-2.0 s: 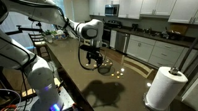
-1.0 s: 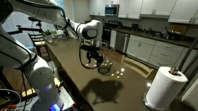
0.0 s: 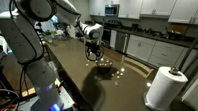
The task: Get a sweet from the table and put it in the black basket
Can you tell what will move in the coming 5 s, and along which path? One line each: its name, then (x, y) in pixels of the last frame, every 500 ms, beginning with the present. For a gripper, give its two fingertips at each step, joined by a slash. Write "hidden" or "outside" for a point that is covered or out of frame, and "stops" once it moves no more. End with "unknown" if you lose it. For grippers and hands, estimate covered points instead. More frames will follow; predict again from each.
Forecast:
wrapped sweet: (95, 66) (95, 66) (95, 66) (95, 66) (95, 66) (95, 66) (95, 66) (95, 66) (94, 67) (92, 68) (90, 69)
gripper: (96, 60)/(89, 57) (93, 60)/(87, 57) (93, 61)/(87, 59) (95, 62)/(88, 61) (95, 63)/(88, 61) (98, 64)/(91, 64) (98, 66)/(93, 65) (97, 66)/(94, 66) (95, 65)/(95, 65) (94, 62)/(93, 62) (94, 62)/(90, 61)

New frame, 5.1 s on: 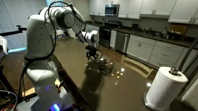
wrapped sweet: (90, 69) (90, 69) (90, 69) (90, 69) (90, 69) (90, 69) (89, 69) (89, 67) (91, 62) (95, 58) (100, 57)
gripper: (94, 62)/(89, 61) (95, 63)/(88, 61) (94, 65)/(87, 63) (93, 67)/(87, 65) (92, 69)/(85, 67) (92, 70)/(86, 68) (90, 70)/(87, 70) (89, 69)/(87, 68) (90, 63)/(88, 63) (95, 58)/(94, 58) (100, 58)/(98, 57)

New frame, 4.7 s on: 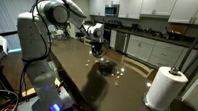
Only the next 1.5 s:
wrapped sweet: (98, 56) (102, 58) (103, 60) (105, 66)
gripper: (98, 57)/(96, 57) (102, 59)/(100, 58) (104, 60)/(102, 59) (105, 61)/(102, 59)

